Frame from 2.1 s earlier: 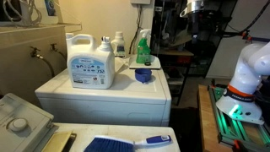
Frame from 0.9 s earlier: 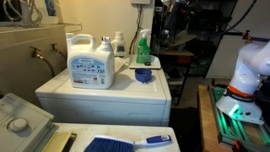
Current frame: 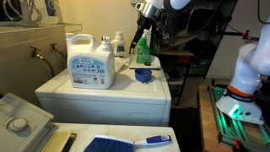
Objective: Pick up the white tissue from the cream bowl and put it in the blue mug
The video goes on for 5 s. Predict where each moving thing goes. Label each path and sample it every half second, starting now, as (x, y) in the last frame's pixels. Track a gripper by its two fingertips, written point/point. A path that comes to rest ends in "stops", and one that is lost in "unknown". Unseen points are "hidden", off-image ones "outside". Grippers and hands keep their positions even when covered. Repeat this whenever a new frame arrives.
white tissue: (118, 64) (118, 64) (118, 64) (118, 64) (118, 64) (118, 63) (119, 57) (128, 52) (144, 55) (148, 66) (149, 73)
gripper: (135, 44)/(133, 48) (121, 49)/(116, 54) (117, 51)/(112, 56) (118, 55)/(113, 60) (116, 59)/(112, 62) (113, 60)/(113, 60) (112, 50)/(112, 50) (121, 45)/(121, 45) (139, 45)/(139, 45) (142, 58)/(142, 58) (140, 68)/(140, 68)

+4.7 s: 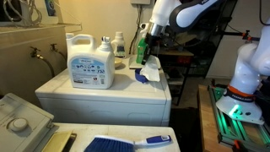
white tissue: (150, 71) (149, 75) (149, 74) (145, 73) (145, 73) (145, 73) (145, 73) (145, 73) (145, 73) (142, 73) (139, 68)
blue mug: (143, 76) (143, 76) (143, 76) (140, 75) (139, 75) (139, 75) (139, 75) (139, 75) (138, 75) (136, 75) (135, 76)
gripper: (143, 64)/(143, 64) (140, 71)/(140, 71) (138, 75)/(138, 76) (135, 67)/(134, 71) (134, 55)/(132, 60) (141, 60)/(143, 66) (147, 63)/(150, 68) (149, 65)/(152, 70) (148, 69)/(149, 73) (146, 72)/(146, 73) (141, 66)/(141, 66)

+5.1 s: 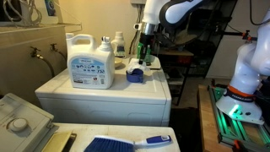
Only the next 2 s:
white tissue: (138, 66) (136, 71) (135, 73) stops
gripper: (140, 64)/(140, 64) (138, 69)/(139, 69) (132, 72)/(132, 72) (135, 76)/(135, 76) (133, 70)/(134, 74)

